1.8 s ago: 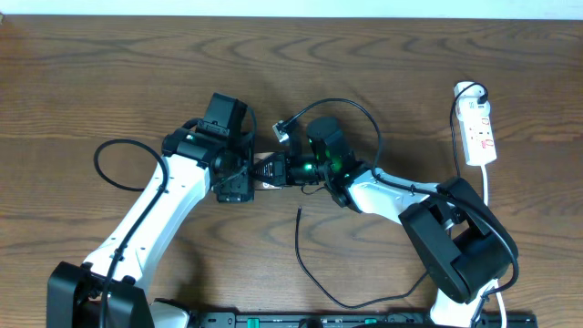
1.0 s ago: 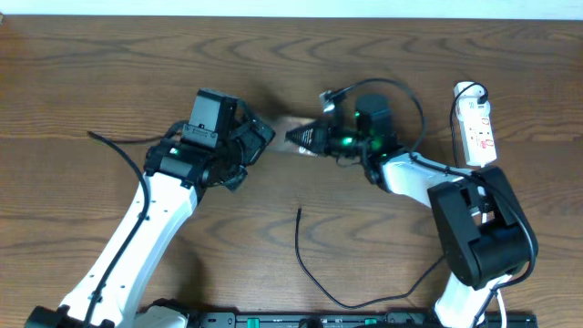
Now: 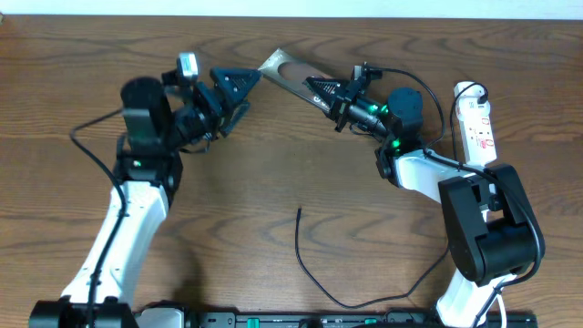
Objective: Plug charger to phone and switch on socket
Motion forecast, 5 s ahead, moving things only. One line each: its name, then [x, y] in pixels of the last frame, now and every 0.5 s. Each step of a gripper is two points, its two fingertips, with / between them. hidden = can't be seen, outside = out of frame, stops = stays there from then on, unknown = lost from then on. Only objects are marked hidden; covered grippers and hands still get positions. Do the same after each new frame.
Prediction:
Galaxy smartphone: [298, 82] [281, 92] [265, 102] [250, 112] [244, 119] [244, 121] [243, 120] stops
robot's left gripper: [247, 100]/[256, 75] [251, 121]/[248, 95] [249, 118]/[247, 93] [242, 120]/[242, 93] [239, 118]/[240, 93] [238, 122]/[239, 95] [238, 122]/[239, 95] [237, 116]/[238, 102] [237, 110]/[237, 106] [235, 107]/[235, 105] [233, 106]/[233, 105]
robot's right gripper: [308, 82]/[307, 82] [296, 85]/[296, 86] [269, 102]/[269, 103] [256, 112]/[256, 113] [250, 122]/[250, 123] [250, 123]/[250, 123] [249, 120]/[249, 121] stops

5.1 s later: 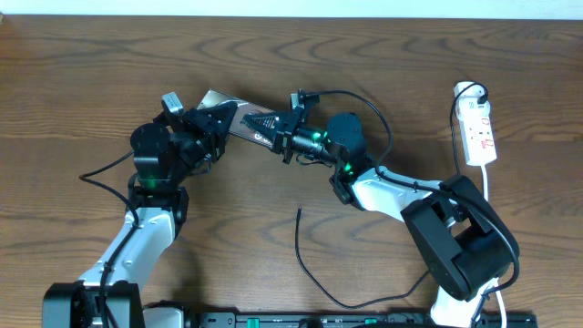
Galaxy smartphone: [239, 119] [237, 119] [235, 121] [235, 121] [211, 126] [180, 130] [184, 151] [142, 149] [134, 152] stops
robot's left gripper: [233, 106]/[233, 105] [231, 105]/[231, 103] [228, 103]/[228, 102] [227, 104]/[227, 103] [218, 103]/[218, 102] [172, 112]/[172, 111] [193, 132]/[193, 132] [138, 127]/[138, 126] [128, 130]/[128, 130] stops
robot's right gripper: [245, 121]/[245, 122] [243, 121]/[243, 122] [241, 123]/[241, 123] [239, 117]/[240, 131] [233, 116]/[235, 146] [241, 122]/[250, 150] [261, 124]/[276, 144] [280, 142]/[314, 158] [271, 188]/[309, 194] [266, 198]/[308, 205] [282, 203]/[324, 214]

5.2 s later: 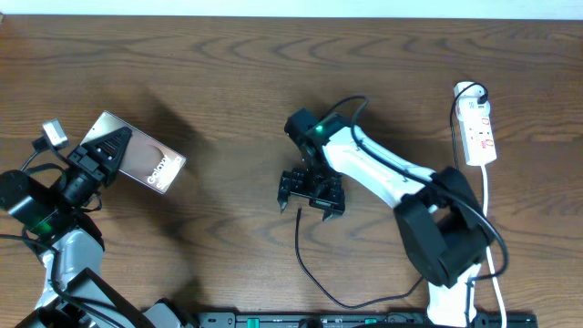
robot's right gripper: [284, 208]/[322, 217] [284, 215]/[315, 222] [289, 217]/[312, 221] [294, 217]/[307, 220] [292, 221]/[304, 223] [294, 220]/[306, 222] [297, 220]/[309, 222] [300, 220]/[308, 222] stops

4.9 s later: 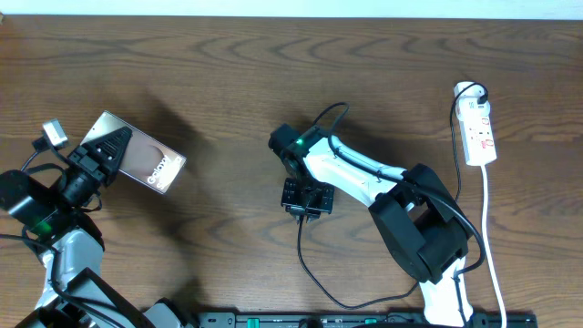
Galaxy smartphone: [134, 152] [134, 152] [134, 152] [134, 152] [134, 152] [147, 154] [163, 157] [184, 158] [193, 158] stops
black charger cable: [364, 304] [365, 304] [366, 304] [363, 301] [347, 274] [340, 272] [333, 272] stops
robot's left gripper: [128, 131]/[128, 130] [128, 131]/[128, 130] [128, 131]/[128, 130] [128, 131]/[128, 130] [128, 131]/[128, 130] [129, 131]/[129, 131] [162, 135]/[162, 134] [197, 138]/[197, 138] [202, 137]/[202, 137] [201, 136]/[201, 137] [205, 134]/[205, 134]
robot's right gripper: [301, 218]/[306, 219] [303, 218]/[306, 218] [305, 218]/[305, 218] [297, 218]/[297, 218] [260, 183]/[260, 183] [244, 190]/[244, 190] [238, 199]/[238, 199] [234, 205]/[234, 205] [232, 209]/[232, 209] stops

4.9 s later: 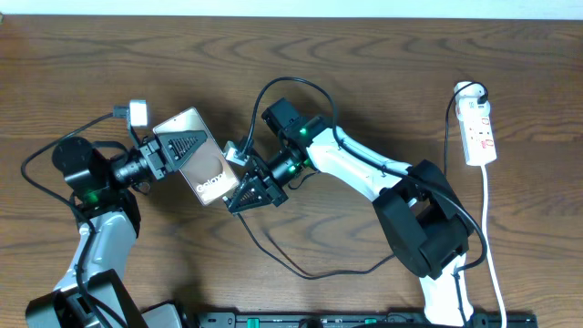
Galaxy smartphone: [197, 156] [198, 155] [189, 155] stops
black charger cable: [330, 273] [330, 272] [332, 272] [332, 272] [333, 273] [333, 274] [345, 280] [364, 286] [369, 288] stops
robot's left gripper: [205, 134]/[205, 135] [207, 134]/[207, 134] [196, 134]/[196, 134] [191, 134]/[191, 134] stops
robot's right gripper: [230, 209]/[230, 209] [229, 207]/[229, 207] [235, 200]/[235, 200] [238, 198]/[238, 198] [239, 199]/[239, 199] [238, 201]/[238, 201] [255, 194]/[255, 194] [292, 192]/[292, 192] [302, 191]/[302, 191] [304, 194]/[304, 194] [307, 197]/[307, 197]

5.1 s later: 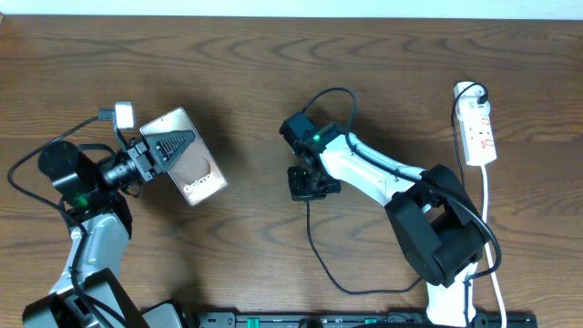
Galaxy smartphone: [184, 156] [184, 156] [184, 156] [184, 156] [184, 156] [184, 156] [182, 153] [178, 148] [168, 139] [154, 128] [141, 130]
black charger cable: [372, 292] [373, 292] [374, 292] [371, 289] [352, 293] [337, 289] [330, 280] [325, 272] [321, 262] [317, 253] [314, 247]
robot's left gripper: [191, 134]/[191, 134] [191, 134]/[191, 134] [191, 134]/[191, 134] [191, 134]/[191, 134] [191, 134]/[191, 134] [191, 134]/[191, 134] [190, 133]/[191, 133] [186, 126]/[186, 126] [168, 117]/[168, 117] [148, 104]/[149, 104] [138, 107]/[138, 107]
robot's right gripper: [307, 197]/[307, 197] [298, 199]/[314, 198] [309, 200]/[314, 200] [313, 200]/[313, 200] [262, 230]/[262, 230] [240, 230]/[240, 230] [227, 211]/[227, 211] [222, 204]/[222, 204] [216, 195]/[216, 195] [207, 181]/[207, 181] [203, 173]/[203, 173]

